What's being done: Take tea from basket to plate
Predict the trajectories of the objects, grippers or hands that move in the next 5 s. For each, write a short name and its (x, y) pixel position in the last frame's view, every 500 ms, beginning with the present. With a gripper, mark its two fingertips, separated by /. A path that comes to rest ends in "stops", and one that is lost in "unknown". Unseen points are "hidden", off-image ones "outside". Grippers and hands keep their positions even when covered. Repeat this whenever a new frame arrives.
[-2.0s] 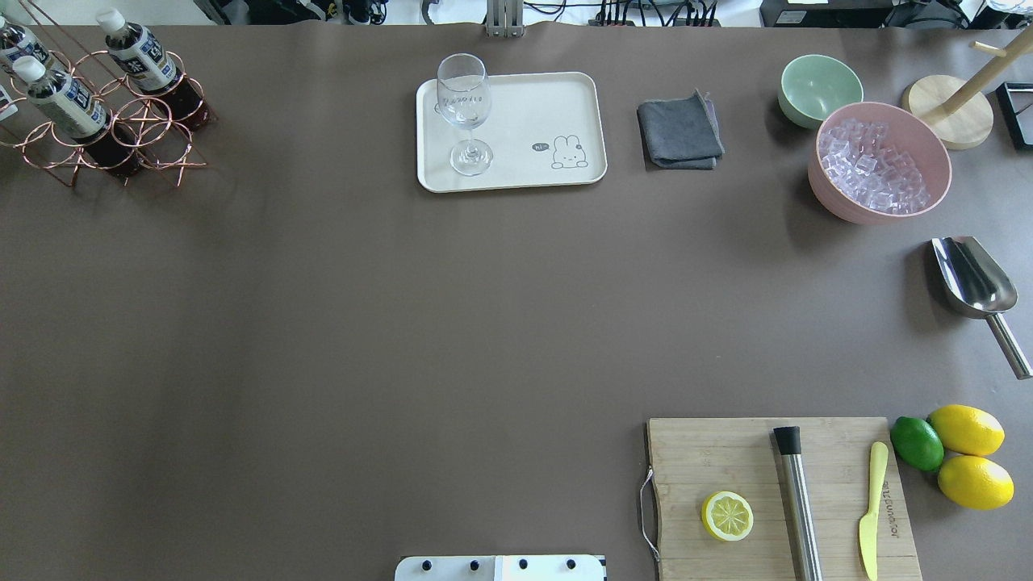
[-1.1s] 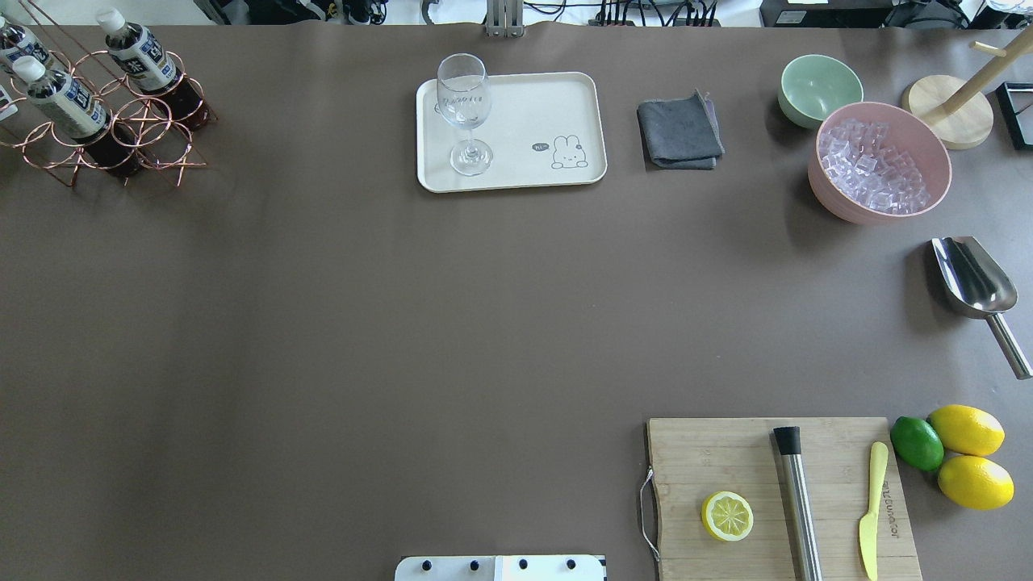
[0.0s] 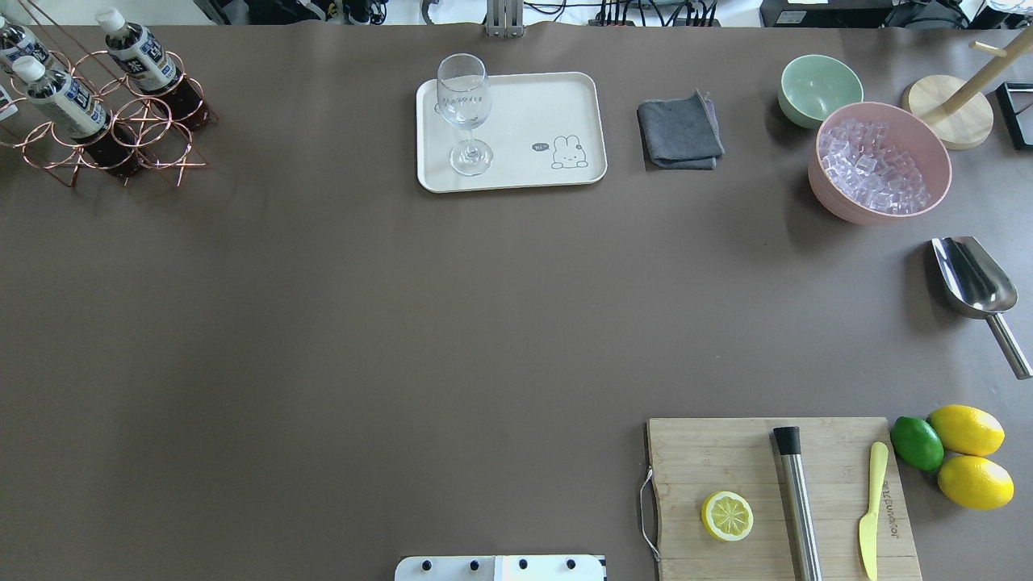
copper wire basket: (94, 110) (94, 110) (94, 110) (94, 110) (94, 110) (94, 110) (94, 110) (93, 110) (91, 116) (90, 141) (143, 181)
tea bottle with white cap: (157, 74) (157, 74) (157, 74) (157, 74) (157, 74) (157, 74) (157, 74) (156, 74) (151, 79) (151, 98) (216, 130)
tea bottle with white cap: (82, 119) (82, 119) (82, 119) (82, 119) (82, 119) (82, 119) (82, 119) (82, 120) (76, 127) (67, 151) (118, 196)
tea bottle with white cap: (37, 69) (37, 69) (37, 69) (37, 69) (37, 69) (37, 69) (37, 69) (37, 69) (31, 75) (20, 91) (66, 123)

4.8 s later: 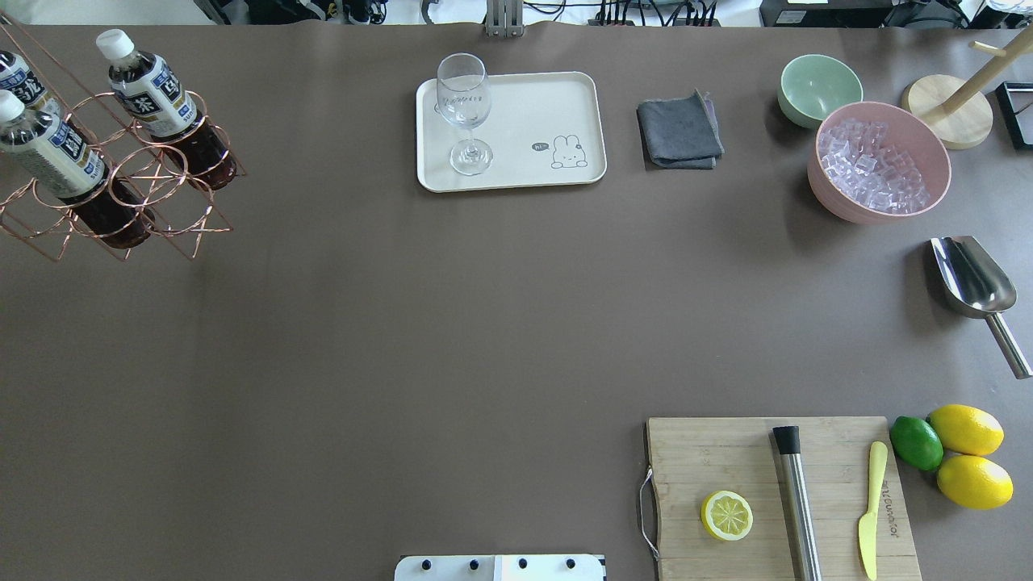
copper wire basket: (103, 161) (208, 213) (318, 244) (425, 274) (479, 302) (476, 292) stops
tea bottle with white cap: (170, 113) (292, 158) (391, 193) (486, 226) (539, 253) (534, 246) stops
tea bottle with white cap: (71, 173) (196, 235) (311, 269) (421, 302) (474, 326) (472, 317) (470, 308) stops
tea bottle with white cap: (27, 103) (130, 156) (241, 198) (349, 237) (405, 268) stops
robot's left gripper: outside (69, 84)/(74, 61) (286, 185)/(287, 165) (402, 221)/(401, 202) (439, 230)/(438, 211) (457, 230)/(455, 212) stops
robot's right gripper: outside outside outside outside outside outside outside outside (929, 127)/(956, 107) (759, 141)/(793, 121) (610, 191)/(646, 169)

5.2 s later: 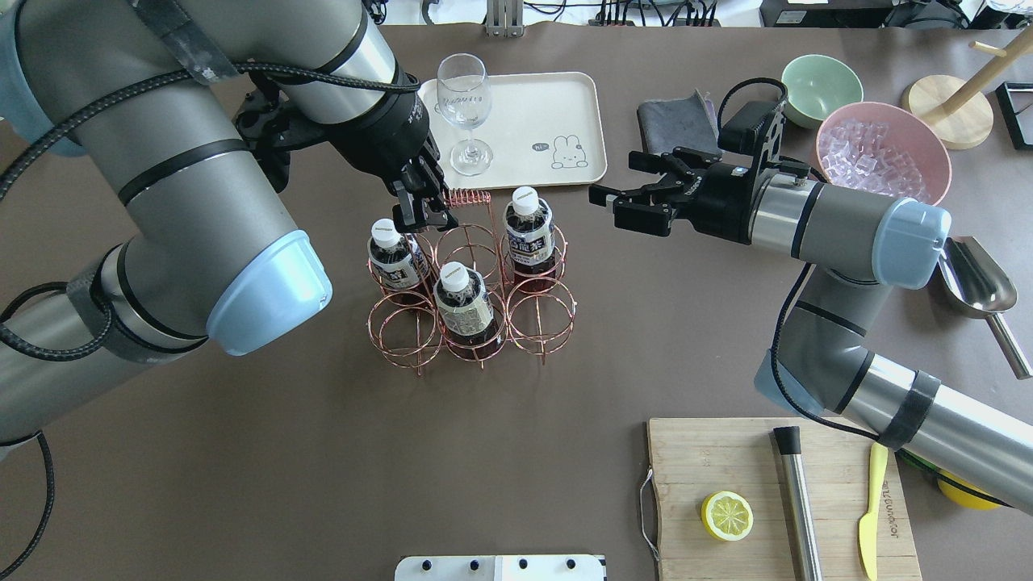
robot's right gripper: (590, 190)/(627, 159) (584, 201)/(621, 146) (531, 205)/(570, 148) (499, 214)/(540, 157) (499, 213)/(537, 160) (501, 213)/(536, 166) (499, 213)/(530, 172) (499, 212)/(525, 179) (503, 204)/(518, 185) (508, 201)/(522, 182) (506, 179)/(522, 160)

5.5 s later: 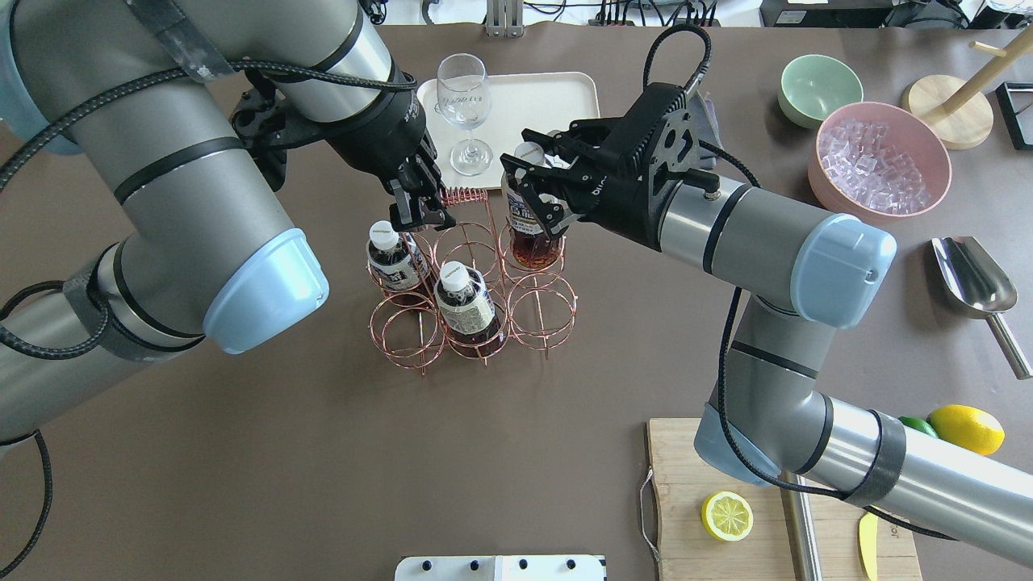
copper wire basket: (473, 289) (474, 285) (476, 281) (451, 261) (349, 209) (221, 177) (129, 158) (88, 130) (84, 112) (62, 120) (88, 94)
tea bottle with white cap: (534, 208) (568, 166) (603, 124) (628, 81) (612, 46) (592, 44) (584, 69) (582, 84) (578, 91) (573, 98) (570, 103)
tea bottle with white cap: (468, 310) (470, 307) (472, 304) (448, 286) (342, 234) (210, 201) (112, 177) (58, 144) (59, 125) (28, 127) (65, 109)
tea bottle with white cap: (399, 266) (403, 265) (407, 264) (382, 239) (282, 176) (163, 137) (79, 113) (37, 88) (46, 77) (13, 83) (50, 59)
robot's left gripper: (448, 232)/(446, 214) (446, 230)/(445, 212) (442, 232)/(440, 214) (410, 213)/(409, 195) (253, 109)/(253, 91) (117, 100)/(121, 83) outside/(7, 43) outside outside outside outside
robot's right gripper: (505, 159)/(523, 138) (515, 121)/(534, 100) (574, 55)/(594, 35) (612, 17)/outside outside outside (583, 7)/(603, 2) (586, 33)/(605, 28) (576, 29)/(595, 23) (570, 38)/(590, 32) (561, 49)/(587, 39)

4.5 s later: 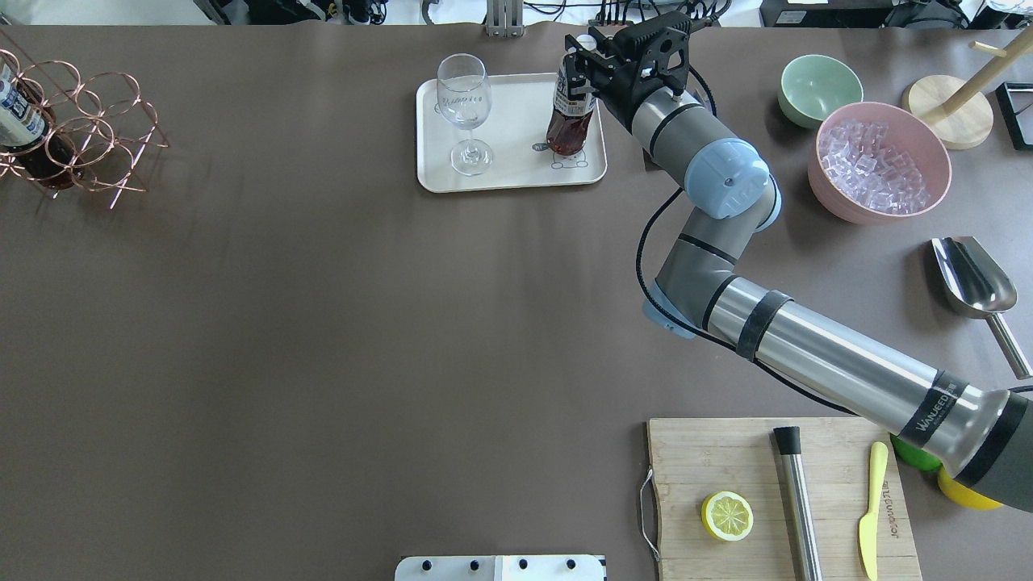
copper wire basket: (58, 121) (84, 98) (63, 110) (75, 105) (58, 140) stops
tea bottle with white cap: (23, 127) (58, 112) (31, 120) (51, 119) (23, 151) stops
tea bottle with white cap: (7, 84) (44, 62) (17, 75) (36, 70) (11, 111) stops
robot's right gripper: (569, 40)/(589, 33) (559, 49)/(589, 39) (544, 54)/(600, 33) (562, 75)/(618, 49) (586, 131)/(640, 100) (641, 202)/(692, 173) (773, 244)/(827, 222) (936, 241)/(1001, 237) outside outside outside

